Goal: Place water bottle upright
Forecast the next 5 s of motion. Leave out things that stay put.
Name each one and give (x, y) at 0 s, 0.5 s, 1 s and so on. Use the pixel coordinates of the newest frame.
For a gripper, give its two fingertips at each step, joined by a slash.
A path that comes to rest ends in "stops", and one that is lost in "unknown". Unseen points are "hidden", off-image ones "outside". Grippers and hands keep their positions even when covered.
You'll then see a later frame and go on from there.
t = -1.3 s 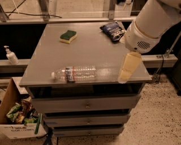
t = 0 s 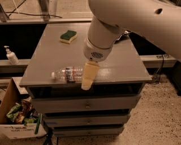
clear plastic water bottle: (75, 74) (75, 74) (75, 74) (75, 74) (75, 74) (75, 73) (76, 72) (76, 70) (72, 64) (64, 54) (56, 45)
robot gripper: (85, 88)/(87, 42) (83, 89)/(85, 43) (76, 87)/(77, 44) (69, 85)/(71, 45) (68, 85)/(70, 48) (69, 83)/(71, 58) (71, 81)/(72, 67) (71, 79)/(72, 67) (67, 72)/(68, 61) (59, 62)/(60, 51) (50, 51)/(53, 40)

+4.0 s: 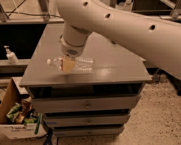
clear plastic water bottle: (72, 64) (64, 54) (56, 45) (56, 40) (56, 38) (56, 37) (58, 35) (59, 36) (61, 40) (62, 44) (63, 49)
robot gripper: (67, 72)/(68, 61) (59, 62)/(60, 51) (50, 51)/(53, 40) (50, 46)/(53, 34) (50, 44)/(53, 32) (50, 42)/(53, 30) (52, 40)/(56, 28) (53, 40)/(58, 29) (54, 44)/(59, 33) (56, 47)/(61, 37) (56, 51)/(61, 41)

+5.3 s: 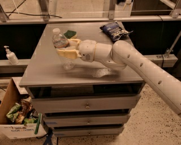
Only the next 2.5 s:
robot gripper: (57, 52)/(62, 42) (57, 51)/(62, 41) (59, 55)/(67, 40) (61, 60)/(73, 39) (63, 65)/(79, 37) (75, 65)/(92, 37)

